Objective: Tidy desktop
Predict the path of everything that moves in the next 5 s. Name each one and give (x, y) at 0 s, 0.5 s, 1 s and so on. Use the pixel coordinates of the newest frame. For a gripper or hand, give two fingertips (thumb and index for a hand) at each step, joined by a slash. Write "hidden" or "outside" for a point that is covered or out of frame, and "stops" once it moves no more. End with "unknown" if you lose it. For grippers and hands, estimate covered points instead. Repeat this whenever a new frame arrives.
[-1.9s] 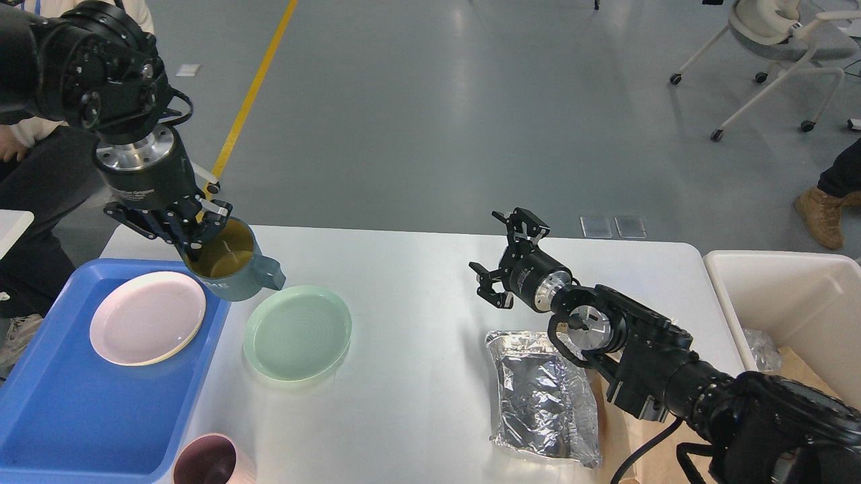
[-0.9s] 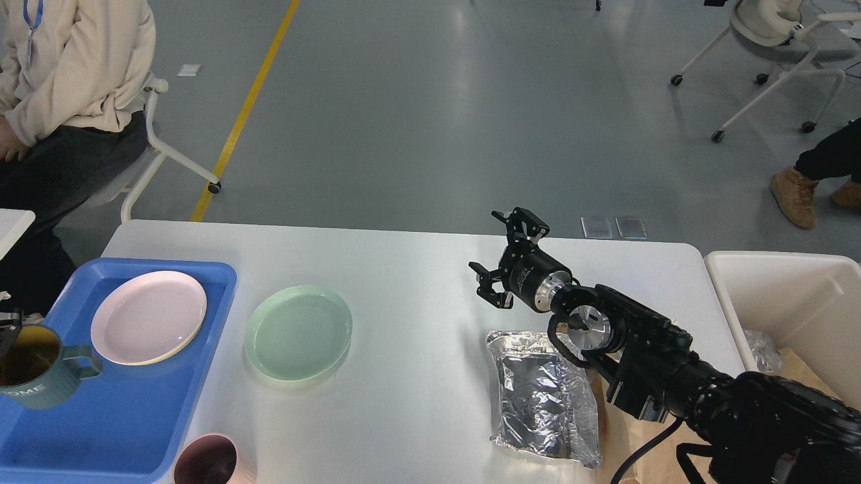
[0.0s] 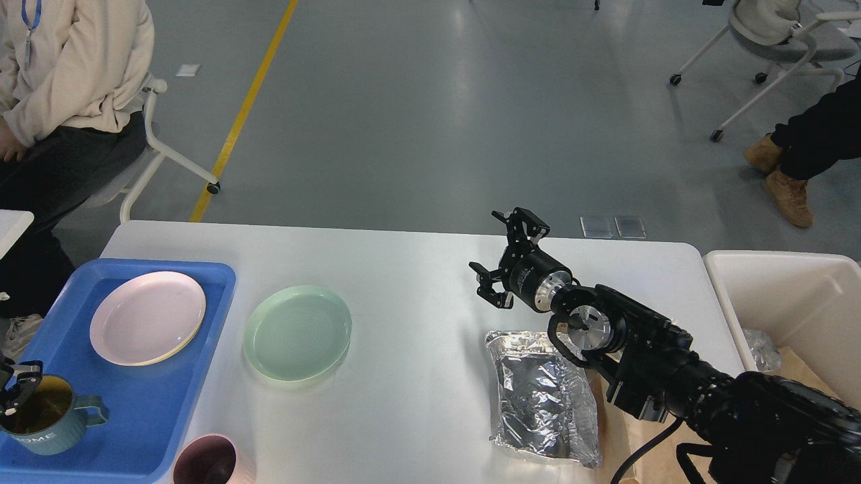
teal mug with yellow inside: (50, 417) (22, 444) (21, 441) (19, 442) (19, 442) (19, 442) (19, 442) (20, 432) (23, 420) stops
person's hand with cream sleeve: (0, 151)/(5, 160) (0, 151)/(5, 160) (0, 151)/(5, 160) (0, 151)/(5, 160) (0, 151)/(5, 160) (0, 154)/(4, 164) (46, 218)/(53, 232) (73, 256)/(88, 269) (75, 262)/(97, 271) outside outside
robot's left gripper: (3, 423)/(2, 424) outside outside outside (3, 407)/outside (20, 296)/outside (178, 206)/(102, 209) (328, 298)/(266, 279) (309, 395)/(251, 364) (277, 479)/(222, 443) (246, 474)/(189, 440)

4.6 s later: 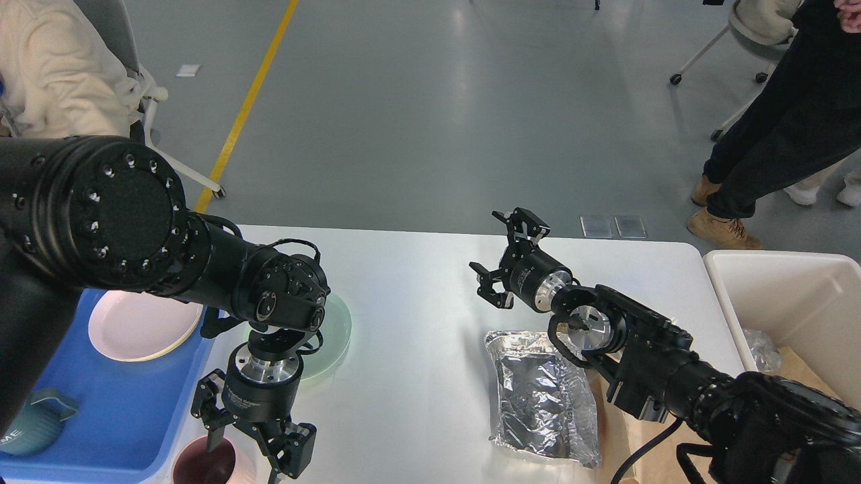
pink mug: (214, 465) (214, 465) (214, 465) (214, 465) (214, 465) (214, 465) (206, 473) (196, 480) (144, 464) (82, 406) (79, 413)
robot's left gripper: (272, 483)/(218, 447) (250, 469)/(194, 437) (286, 452)/(228, 435) (280, 442)/(214, 449) (271, 439)/(209, 451) (257, 456)/(223, 463) outside outside (177, 444)/(177, 444) (108, 395)/(107, 395) (79, 375)/(77, 375)

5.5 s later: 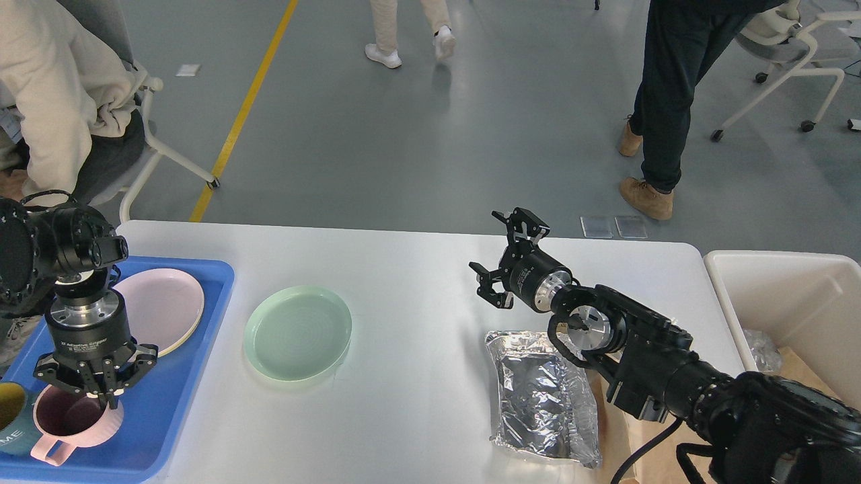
pink mug: (77, 419) (83, 428) (94, 426) stops
robot's left gripper: (109, 406)/(107, 406) (115, 416)/(109, 417) (133, 412)/(84, 417) (139, 405)/(72, 412) (136, 404)/(65, 412) (152, 384)/(82, 393) (152, 385)/(82, 395) (156, 373)/(85, 383) (160, 372)/(90, 382) (154, 368)/(84, 380) (153, 366)/(82, 377)

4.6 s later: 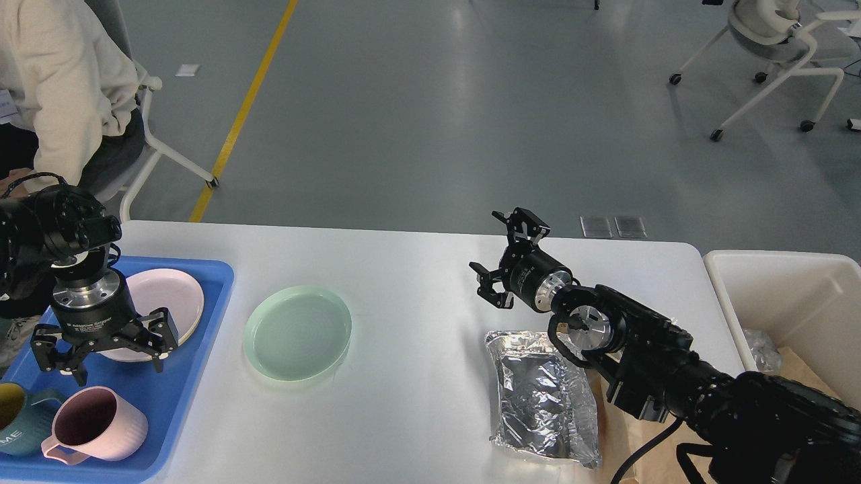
robot's left gripper: (153, 368)/(82, 380) (152, 365)/(82, 377) (145, 358)/(74, 371) (137, 347)/(65, 360) (133, 330)/(60, 338) (99, 255)/(19, 264) (26, 187)/outside (41, 204)/outside (27, 202)/outside (42, 245)/outside (147, 296)/(73, 287)

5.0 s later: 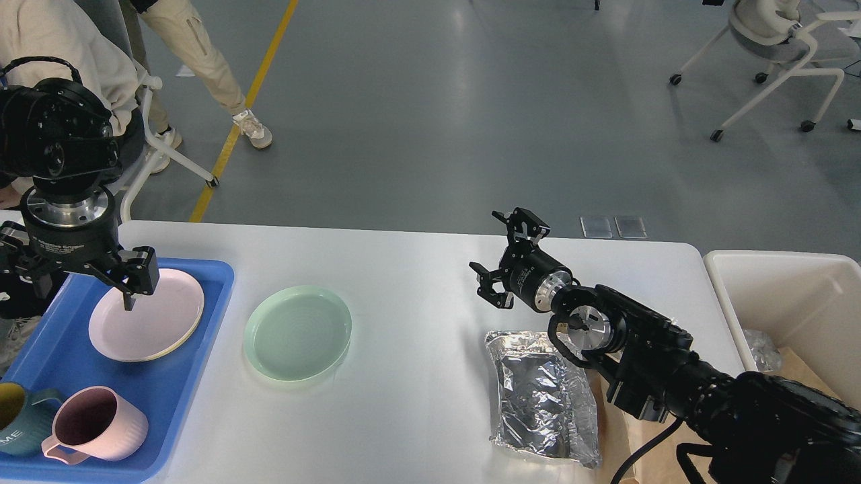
green plate: (299, 333) (299, 333) (299, 333) (299, 333) (299, 333) (299, 333) (299, 333) (299, 333) (296, 335) (273, 345) (249, 356)
robot's left gripper: (157, 291)/(84, 283) (254, 274)/(191, 275) (305, 310)/(252, 310) (341, 363)/(288, 358) (290, 377)/(240, 360) (308, 388)/(273, 352) (290, 391)/(266, 344) (298, 395)/(267, 357) (308, 402)/(287, 361) (300, 389)/(292, 376) (276, 391)/(276, 391)

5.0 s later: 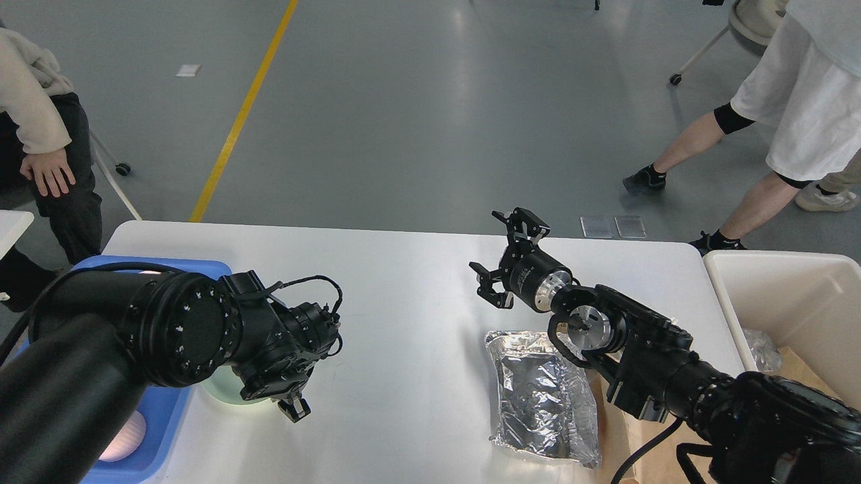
green plate: (249, 356) (261, 360) (278, 357) (272, 316) (180, 274) (69, 297) (60, 310) (137, 294) (137, 292) (133, 298) (117, 293)
robot's left gripper: (276, 391)/(276, 391) (283, 393)/(283, 393) (315, 389)/(315, 389) (314, 346)/(314, 346) (251, 292)/(251, 292) (98, 314)/(98, 314) (104, 321)/(104, 321) (182, 311)/(182, 311) (182, 313)/(182, 313) (167, 329)/(167, 329) (153, 321)/(153, 321)

